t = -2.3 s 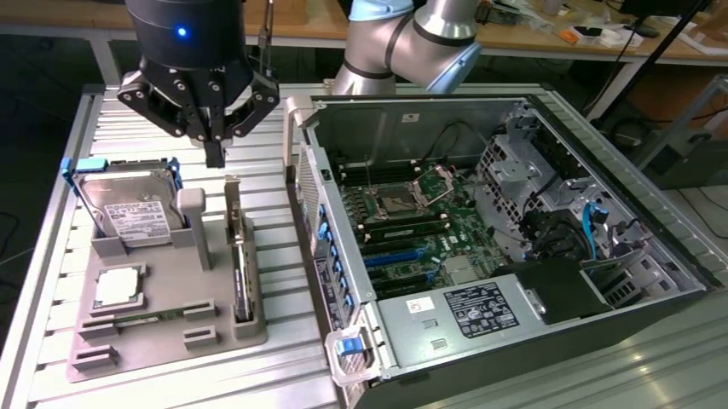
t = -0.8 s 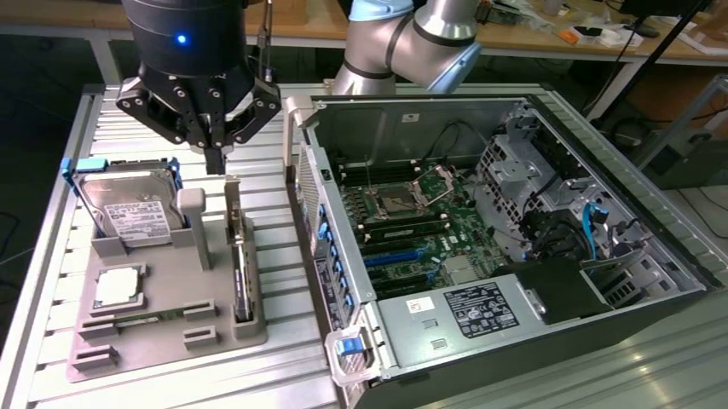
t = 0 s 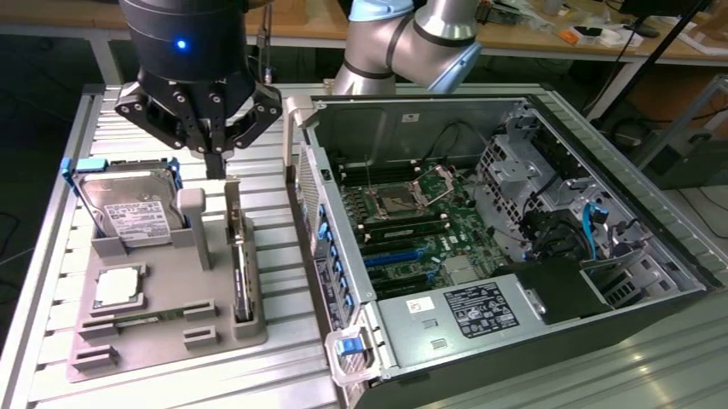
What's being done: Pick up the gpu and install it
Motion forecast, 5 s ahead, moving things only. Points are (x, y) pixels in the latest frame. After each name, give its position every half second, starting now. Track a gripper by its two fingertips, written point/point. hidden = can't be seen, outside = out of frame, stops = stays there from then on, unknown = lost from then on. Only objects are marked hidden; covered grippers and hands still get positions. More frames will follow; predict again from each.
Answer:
black two-finger gripper: (210, 177)/(221, 177) (211, 182)/(221, 182) (211, 186)/(221, 186) (212, 191)/(221, 191) (212, 196)/(221, 196) (212, 201)/(221, 201) (195, 203)/(239, 201) (191, 205)/(248, 203) stops

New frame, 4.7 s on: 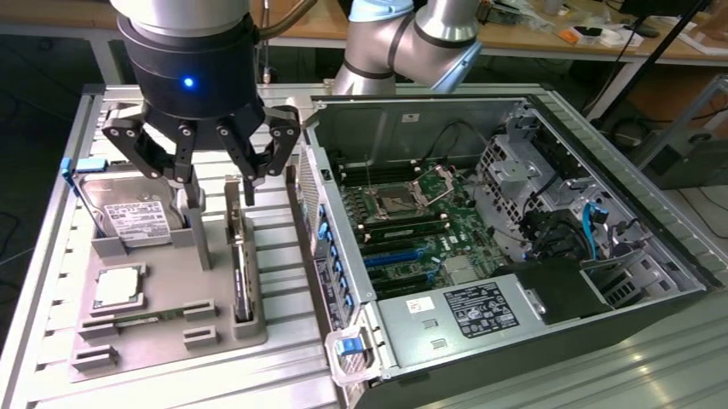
black two-finger gripper: (193, 207)/(250, 204) (194, 209)/(250, 206) (194, 210)/(250, 208) (194, 212)/(250, 210) (194, 214)/(250, 212) (195, 216)/(250, 214) (195, 217)/(250, 215) (196, 219)/(250, 217) (196, 220)/(250, 218) (198, 224)/(252, 222) (199, 227)/(253, 225)

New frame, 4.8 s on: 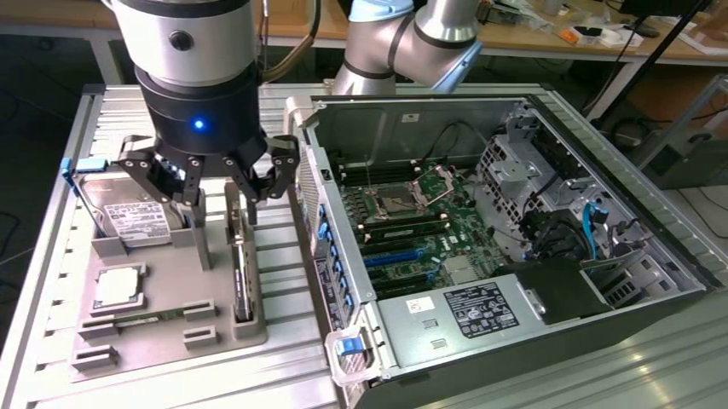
black two-finger gripper: (199, 226)/(253, 224) (200, 229)/(253, 227) (201, 231)/(253, 229) (201, 233)/(253, 231) (202, 235)/(253, 233) (203, 237)/(253, 235) (203, 240)/(253, 237) (204, 242)/(254, 239) (205, 244)/(254, 242) stops

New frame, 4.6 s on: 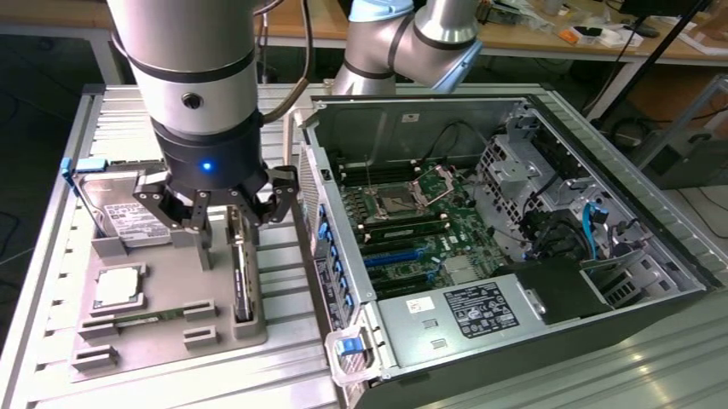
black two-finger gripper: (206, 247)/(255, 244) (206, 248)/(255, 246) (207, 250)/(256, 248) (207, 252)/(256, 250) (208, 254)/(256, 251) (208, 256)/(256, 254) (209, 258)/(257, 256) (210, 260)/(257, 258) (211, 263)/(257, 260) stops

